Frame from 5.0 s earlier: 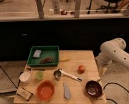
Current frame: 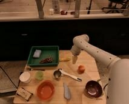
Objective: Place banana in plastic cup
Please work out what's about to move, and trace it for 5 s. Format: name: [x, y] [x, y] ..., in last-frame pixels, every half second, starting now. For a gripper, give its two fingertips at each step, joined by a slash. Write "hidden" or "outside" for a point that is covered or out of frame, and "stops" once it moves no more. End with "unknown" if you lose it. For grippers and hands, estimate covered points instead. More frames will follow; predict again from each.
robot's right gripper: [73, 64]/[71, 53] [73, 64]/[70, 53] [72, 64]/[70, 54] [72, 64]/[71, 54] [73, 65]/[71, 55] [73, 65]/[72, 56] [73, 66]/[72, 56] [74, 66]/[73, 56] [74, 66]/[73, 57] [74, 65]/[73, 59] [74, 64]/[73, 58]

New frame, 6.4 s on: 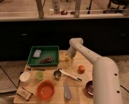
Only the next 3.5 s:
yellow banana: [65, 59] [64, 60] [64, 61] [63, 61] [62, 62] [61, 63] [60, 63] [59, 64]
robot's right gripper: [70, 66]/[66, 57] [68, 65]/[66, 60] [68, 63]/[67, 62] [68, 63]/[67, 62] [69, 62]/[69, 61] [67, 62]/[67, 61] [64, 62]/[64, 62] [62, 64]/[62, 63]

